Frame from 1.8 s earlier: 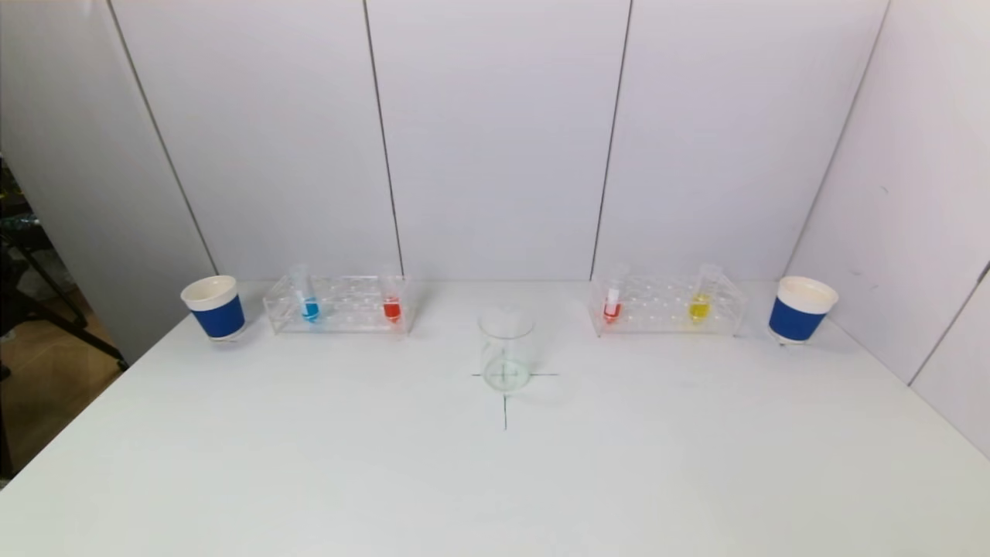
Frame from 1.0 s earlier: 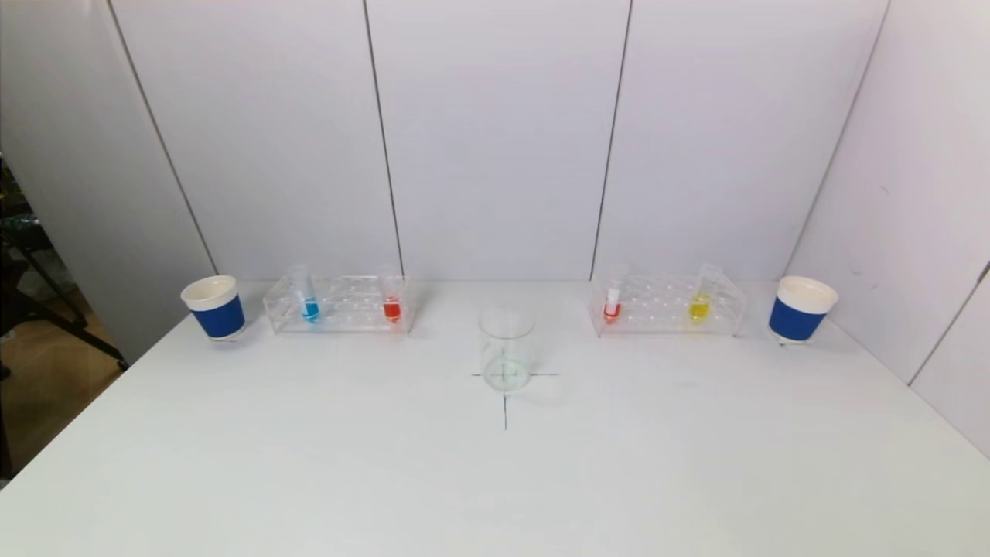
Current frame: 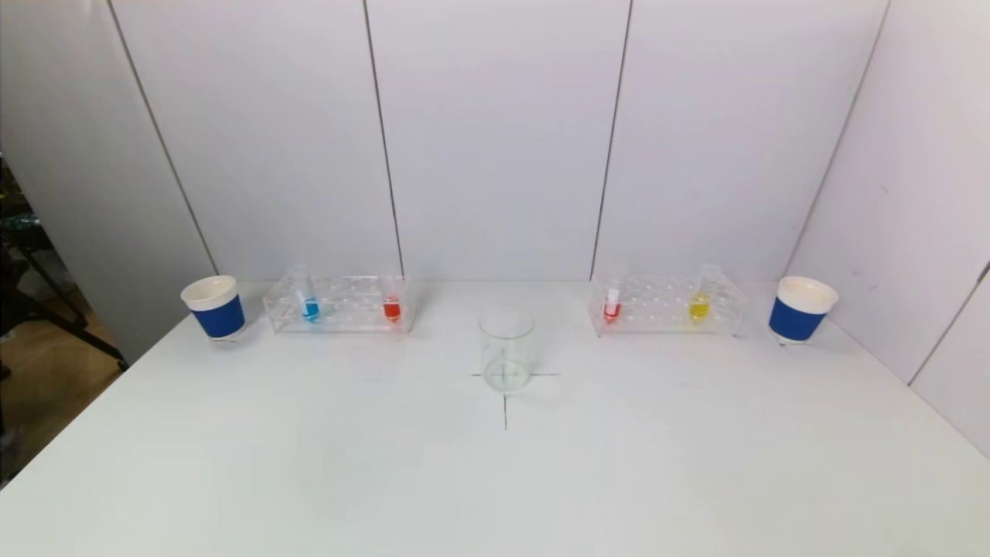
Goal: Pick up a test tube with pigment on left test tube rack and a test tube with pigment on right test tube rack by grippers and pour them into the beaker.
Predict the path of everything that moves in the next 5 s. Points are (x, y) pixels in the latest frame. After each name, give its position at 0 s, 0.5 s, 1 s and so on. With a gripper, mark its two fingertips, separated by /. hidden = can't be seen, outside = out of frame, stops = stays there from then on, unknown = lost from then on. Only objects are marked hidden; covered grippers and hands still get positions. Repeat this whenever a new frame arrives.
robot's left gripper: outside (59, 241)/(170, 256) (162, 244)/(248, 253) (219, 280)/(289, 285) (240, 312)/(304, 315) (250, 305)/(310, 308) (257, 287)/(316, 291) (262, 278)/(319, 281) (263, 278)/(320, 280) (262, 269)/(319, 271) (263, 266)/(320, 268)

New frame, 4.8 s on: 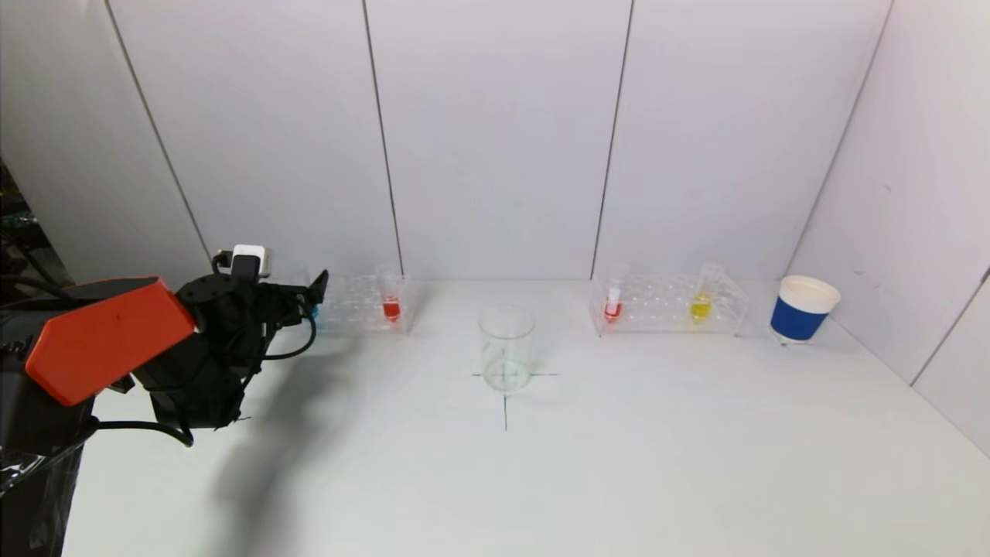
test tube with blue pigment: (306, 296) (306, 296) (306, 296) (306, 296) (306, 296) (306, 296) (306, 295) (305, 294) (295, 274) (283, 250) (271, 220)
robot's left gripper: (262, 266)/(319, 267) (265, 267)/(322, 269) (270, 268)/(327, 270) (272, 268)/(328, 271) (273, 269)/(329, 271) (274, 270)/(329, 272) (287, 270)/(316, 271) (294, 269)/(307, 269) (291, 264)/(304, 264) (279, 242)/(293, 242) (258, 190)/(274, 191)

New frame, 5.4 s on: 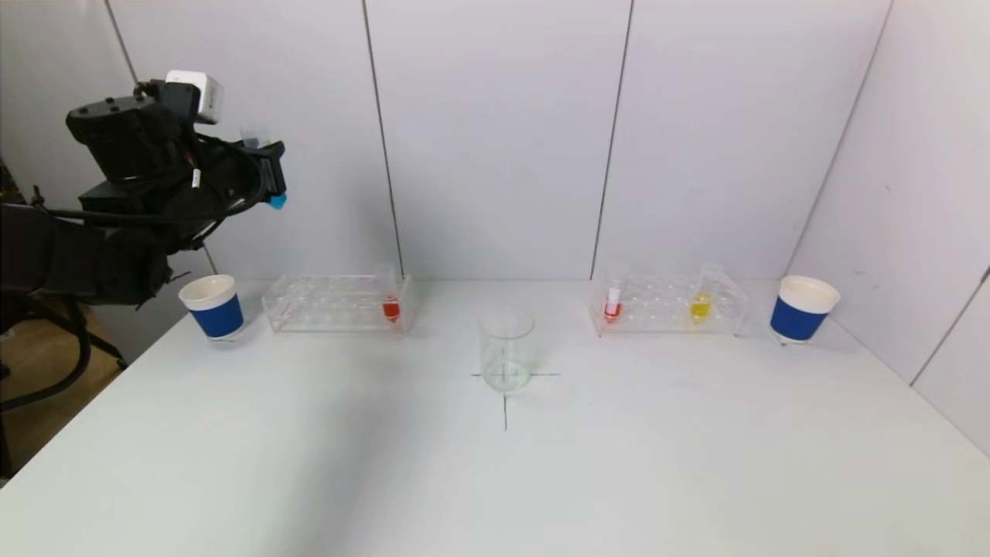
test tube with blue pigment: (266, 169) (346, 131) (450, 169) (493, 224) (504, 248) (496, 266) (483, 275) stops
robot's left gripper: (253, 135)/(270, 136) (337, 89)/(355, 94) (461, 130)/(476, 143) (512, 192)/(521, 210) (525, 223)/(529, 242) (522, 248)/(526, 265) (503, 254)/(505, 270) (501, 252)/(503, 268) (503, 254)/(503, 270) stops

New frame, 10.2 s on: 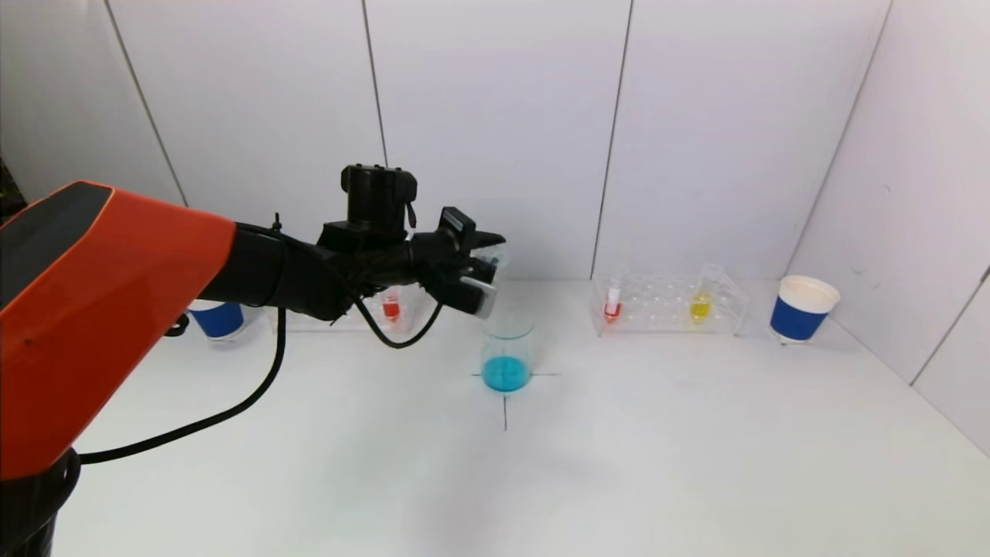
test tube with blue pigment: (481, 254) (454, 199) (390, 130) (294, 96) (153, 105) (121, 158) (88, 210) (106, 222) (141, 237) (164, 244) (179, 255)
robot's left gripper: (500, 235)/(495, 249) (477, 175)/(479, 193) (417, 86)/(430, 103) (302, 50)/(323, 60) (138, 61)/(164, 64) (73, 133)/(100, 131) (60, 175)/(86, 171) (78, 193)/(101, 189) (119, 212)/(139, 208) (144, 219)/(163, 216) (164, 229)/(181, 226)

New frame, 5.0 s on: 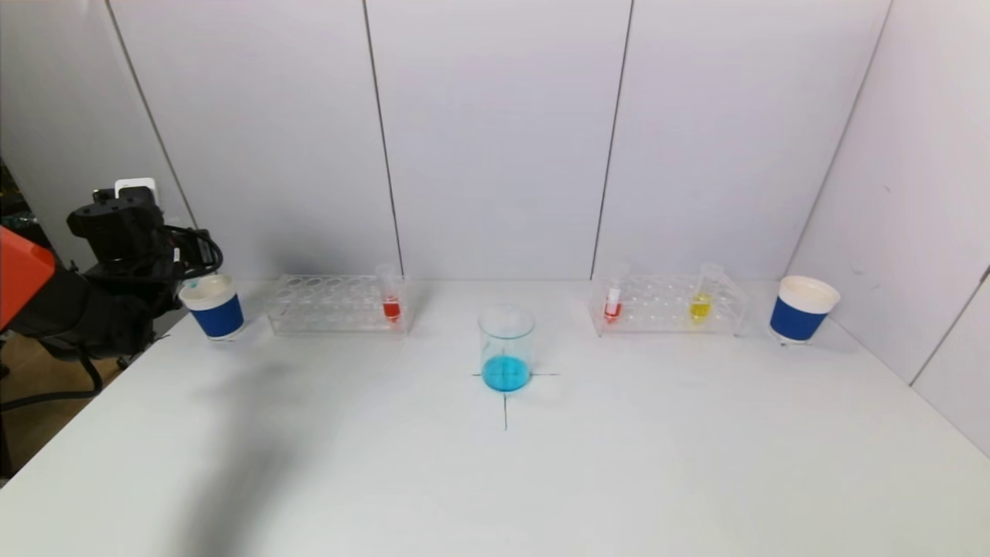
test tube with blue pigment: (179, 255) (192, 268) (196, 273) (199, 277) (201, 280) (200, 279) (200, 278) (200, 278) (203, 285) (209, 296) (209, 296)
robot's left gripper: (164, 229)/(181, 226) (175, 240)/(192, 237) (181, 247)/(197, 244) (183, 249)/(199, 247) (183, 251)/(199, 248) (183, 251)/(199, 248) (182, 250)/(198, 247) (181, 249)/(198, 246) (169, 251)/(209, 244) (154, 252)/(222, 241) (142, 233)/(214, 222)

